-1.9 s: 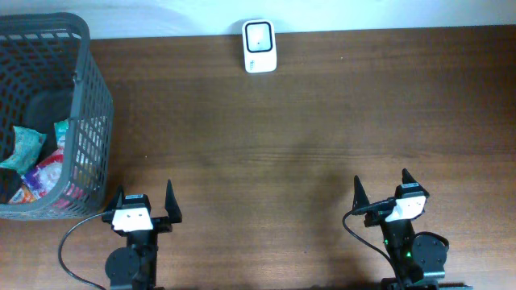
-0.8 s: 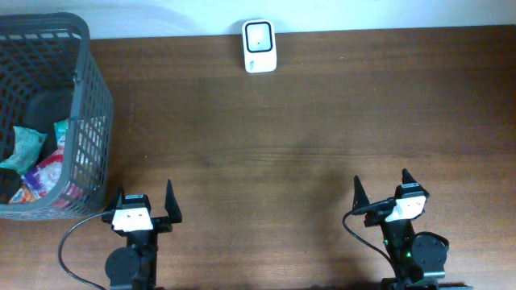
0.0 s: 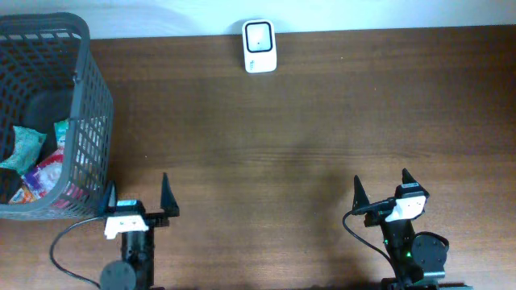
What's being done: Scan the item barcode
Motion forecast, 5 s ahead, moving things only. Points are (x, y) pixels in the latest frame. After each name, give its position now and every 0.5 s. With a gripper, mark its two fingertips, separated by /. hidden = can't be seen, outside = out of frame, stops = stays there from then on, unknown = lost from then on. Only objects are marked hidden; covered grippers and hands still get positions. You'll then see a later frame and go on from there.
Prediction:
red and purple pack: (55, 177) (55, 177) hidden (55, 177) (55, 177) (55, 177) (63, 125) (72, 73) (151, 64) (273, 111) (291, 133)
robot's left gripper: (115, 184)/(163, 180) (78, 181)/(146, 184) (48, 83)/(119, 82) outside/(6, 94) (13, 170)/(46, 145) (46, 186)/(71, 169) (64, 181)/(64, 181) outside (166, 33)/(166, 33) (292, 113)/(293, 113) (269, 105)/(300, 107)

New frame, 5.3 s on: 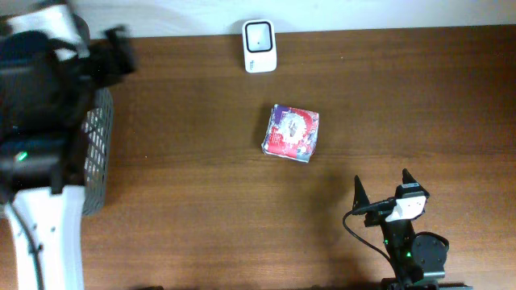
red and purple pack: (291, 133) (291, 133) (291, 133) (291, 133) (291, 133) (291, 133) (291, 133) (292, 133) (301, 136) (311, 139) (314, 139)
small teal tissue pack: hidden (64, 135) (64, 135) (64, 135) (64, 135) hidden (142, 40) (242, 113) hidden hidden (253, 128)
robot's left gripper: (77, 50)/(122, 34) outside/(26, 106) (28, 138)/(62, 127) (46, 136)/(75, 125) (59, 140)/(69, 137) (5, 88)/(5, 88) (156, 38)/(156, 38) (243, 116)/(244, 116) (261, 121)/(268, 121) (310, 132)/(318, 133) (205, 42)/(231, 41)

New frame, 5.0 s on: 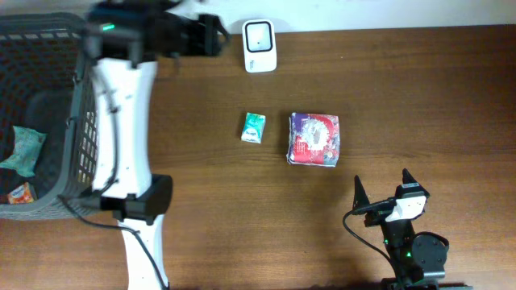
crinkled teal wipes packet: (23, 151) (23, 151) (23, 151) (23, 151) hidden hidden hidden (221, 98) (225, 123) stops
robot's left gripper: (205, 42)/(231, 41) outside/(23, 49) outside/(33, 116) (4, 146)/(39, 142) (14, 158)/(38, 156) (16, 116)/(16, 116) (124, 32)/(124, 32) (232, 103)/(233, 103) (224, 124)/(242, 124) (149, 40)/(178, 34) outside

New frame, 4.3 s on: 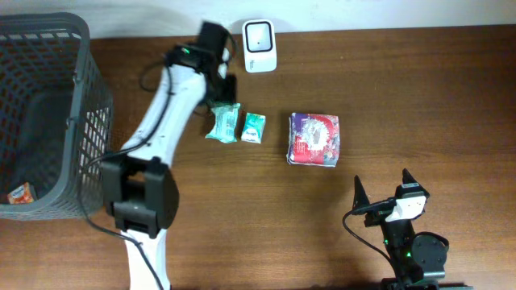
small orange pack: (23, 195) hidden hidden hidden hidden hidden (14, 164) (32, 87) (116, 49) (250, 99) (278, 127)
robot's left gripper: (210, 98)/(231, 97) outside/(23, 23) outside/(2, 161) (1, 209)/(25, 190) (23, 199)/(47, 183) (24, 210)/(34, 203) (21, 186)/(21, 186) (33, 91)/(33, 91) (90, 48)/(90, 48) (267, 103)/(267, 103) (275, 130)/(275, 130)

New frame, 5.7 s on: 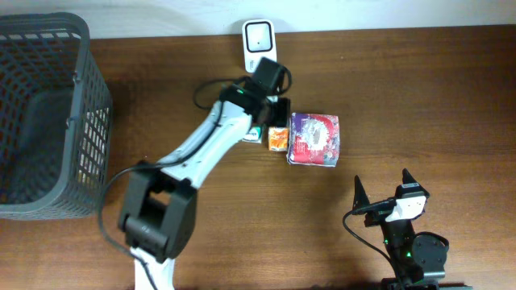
white tube with gold cap: hidden hidden (92, 147) (92, 147) (89, 145) (27, 111) (93, 82) (178, 71) (190, 108) (192, 124) (192, 128)
robot's left gripper: (268, 116)/(289, 115) outside/(36, 40) (1, 151)/(32, 128) (50, 160)/(75, 142) (86, 156)/(96, 149) (21, 133)/(22, 131) (46, 42)/(47, 41) (182, 74)/(184, 74) (191, 114)/(192, 114) (183, 127)/(201, 125) (165, 71)/(190, 68)

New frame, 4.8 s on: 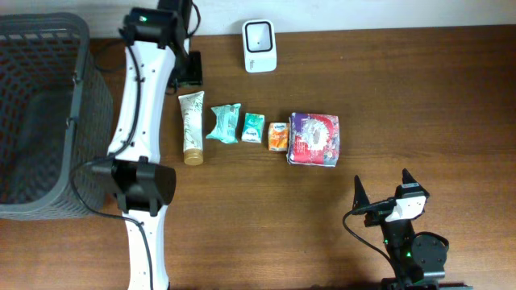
red and purple pack: (314, 139) (314, 139) (314, 139) (314, 139) (314, 139) (314, 139) (314, 139) (314, 139) (315, 137) (337, 138) (406, 183)
robot's left gripper: (172, 87)/(195, 84) (140, 61)/(190, 55) stops
robot's right gripper: (359, 177)/(400, 171) (359, 177)/(400, 171) (359, 177)/(400, 171) (340, 190)/(380, 164) (382, 142)/(437, 124) (342, 103)/(379, 91) (340, 106)/(376, 108) (333, 131)/(356, 138) (325, 149)/(333, 152) (354, 124)/(354, 124) (392, 140)/(397, 141)

